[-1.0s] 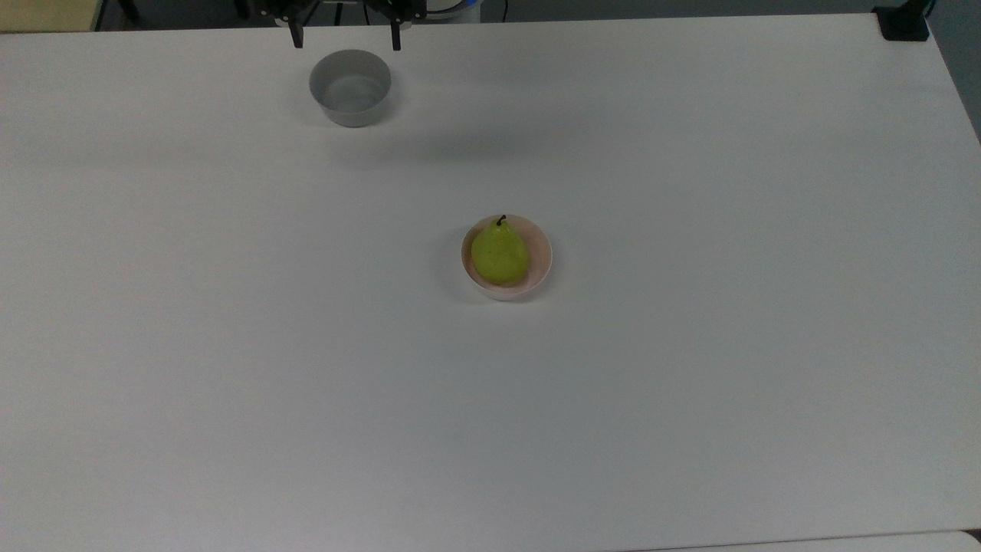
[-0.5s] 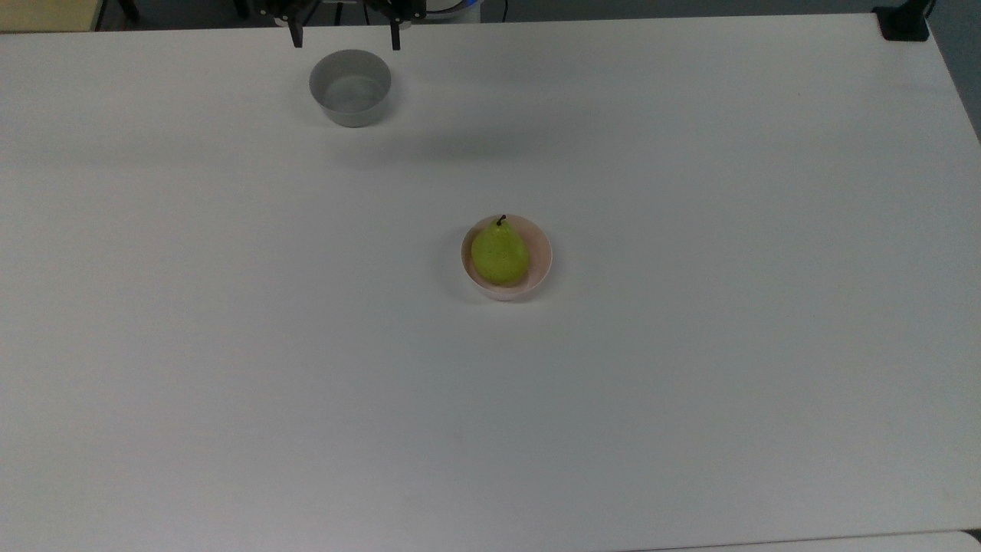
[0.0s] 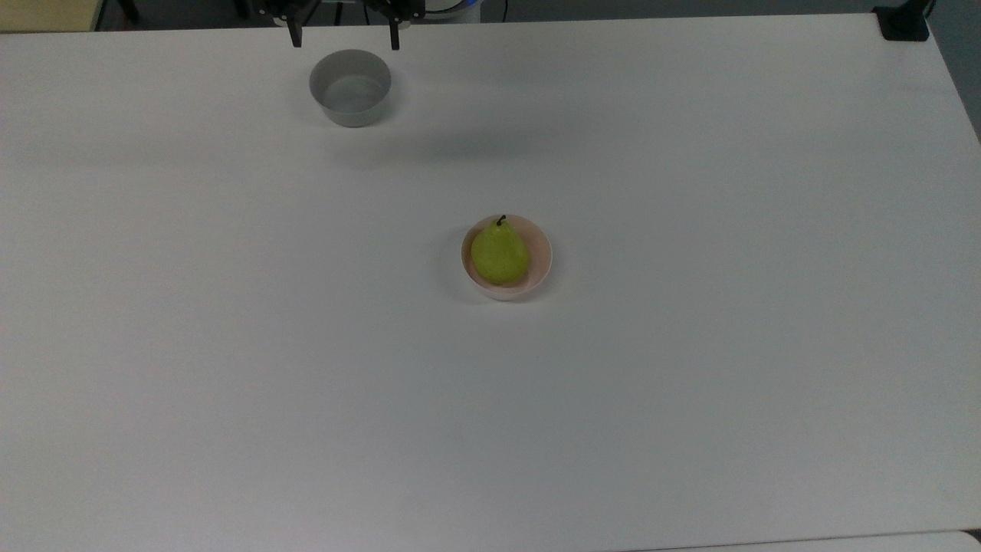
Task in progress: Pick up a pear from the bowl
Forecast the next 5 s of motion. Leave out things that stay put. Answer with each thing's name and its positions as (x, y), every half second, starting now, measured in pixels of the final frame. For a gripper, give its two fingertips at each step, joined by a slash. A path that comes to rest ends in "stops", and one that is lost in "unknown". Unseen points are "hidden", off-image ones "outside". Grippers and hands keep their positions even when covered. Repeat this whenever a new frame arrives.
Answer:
green pear: (500, 253) (500, 253) (500, 253) (500, 253) (500, 253) (500, 253) (499, 254) (499, 251) (499, 242) (503, 202) (455, 182)
black two-finger gripper: (297, 46)/(395, 49) (342, 51)/(438, 48) (434, 77)/(523, 63) (455, 168)/(536, 155) (467, 221)/(541, 209) (463, 242)/(534, 232) (470, 252)/(527, 244) (475, 249)/(522, 243) (475, 241)/(524, 235) (477, 200)/(531, 194) (427, 179)/(484, 177)

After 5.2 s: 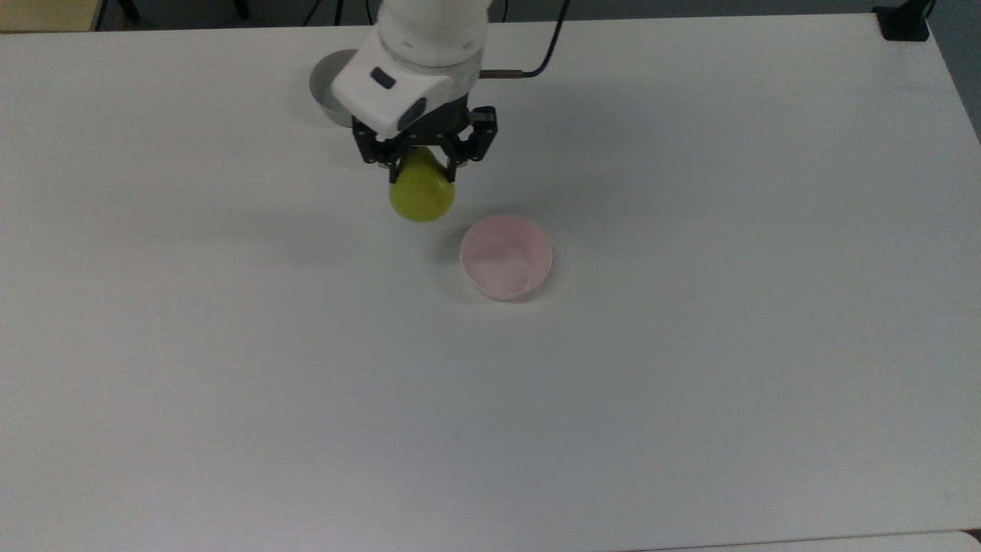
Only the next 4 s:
green pear: (422, 186) (299, 179) (286, 202) (297, 252) (304, 264) stops
black two-finger gripper: (392, 182)/(451, 181) (265, 176)/(327, 176) (254, 199)/(313, 197) (268, 250)/(321, 247) (273, 261)/(325, 258) (263, 259)/(332, 256) (245, 232)/(327, 229) (267, 178)/(356, 179) (300, 118)/(396, 124)

